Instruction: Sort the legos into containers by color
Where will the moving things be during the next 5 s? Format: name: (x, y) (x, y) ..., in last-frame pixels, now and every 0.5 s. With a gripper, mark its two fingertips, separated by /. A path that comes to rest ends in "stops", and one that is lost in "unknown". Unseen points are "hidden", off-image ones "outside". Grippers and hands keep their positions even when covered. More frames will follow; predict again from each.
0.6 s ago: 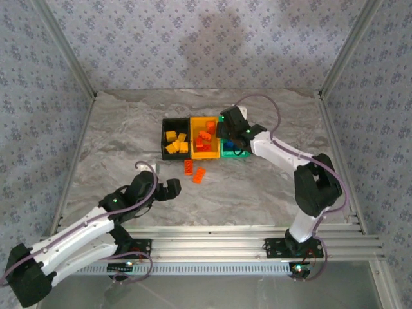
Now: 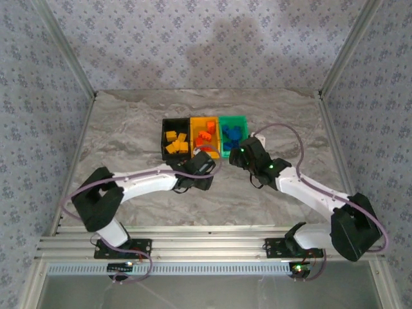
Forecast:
robot's left gripper: (192, 174)/(207, 179) (197, 173)/(209, 178) (202, 180)/(215, 187) (207, 181)/(213, 183) (203, 133)/(209, 133) (200, 126)/(214, 127) (166, 146)/(188, 144) (140, 179)/(161, 173) (139, 183)/(160, 176) stops
robot's right gripper: (235, 154)/(253, 157) (242, 153)/(260, 158) (245, 153)/(263, 158) (247, 153)/(265, 159) (247, 155)/(265, 160) (230, 164)/(248, 167) (199, 168)/(218, 168) (179, 168)/(197, 167) (184, 169)/(192, 169) (191, 176)/(196, 175) (202, 141)/(207, 141)

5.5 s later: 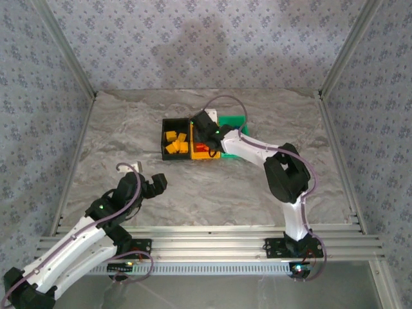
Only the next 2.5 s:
robot's left gripper: (140, 183)/(161, 177) (138, 170)/(161, 164) (103, 155)/(125, 146) (111, 149)/(133, 146) (115, 151)/(137, 149) (113, 149)/(135, 145)
robot's right gripper: (199, 133)/(215, 132) (222, 147)/(245, 147) (255, 149)/(279, 156) (268, 149)/(292, 156) (289, 151)/(312, 158) (278, 149)/(300, 152)

